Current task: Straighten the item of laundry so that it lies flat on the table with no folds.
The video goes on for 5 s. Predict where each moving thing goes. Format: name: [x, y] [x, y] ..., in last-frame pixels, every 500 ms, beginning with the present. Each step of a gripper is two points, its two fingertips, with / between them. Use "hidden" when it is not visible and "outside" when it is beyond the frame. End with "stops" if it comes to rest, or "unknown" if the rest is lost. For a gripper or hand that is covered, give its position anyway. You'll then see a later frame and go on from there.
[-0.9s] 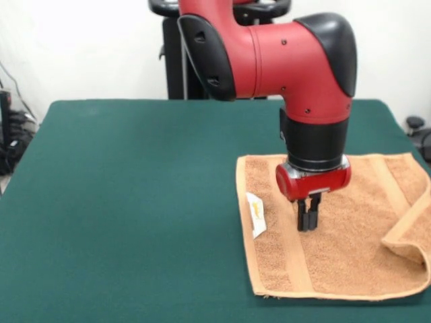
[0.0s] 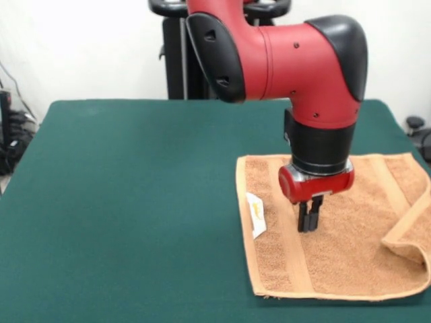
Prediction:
orange towel: [336, 226] [334, 226] [308, 228] [235, 226] [187, 217] [185, 216] [185, 216] [185, 216] [185, 216] [187, 218] [192, 221]
gripper: [309, 232]/[309, 232] [305, 232]/[305, 232] [274, 231]/[274, 231] [190, 222]/[190, 222] [136, 207]/[136, 207] [158, 195]/[158, 195] [202, 189]/[202, 189] [239, 202]/[239, 202] [264, 216]/[264, 216] [281, 229]/[281, 229] [298, 233]/[298, 233]

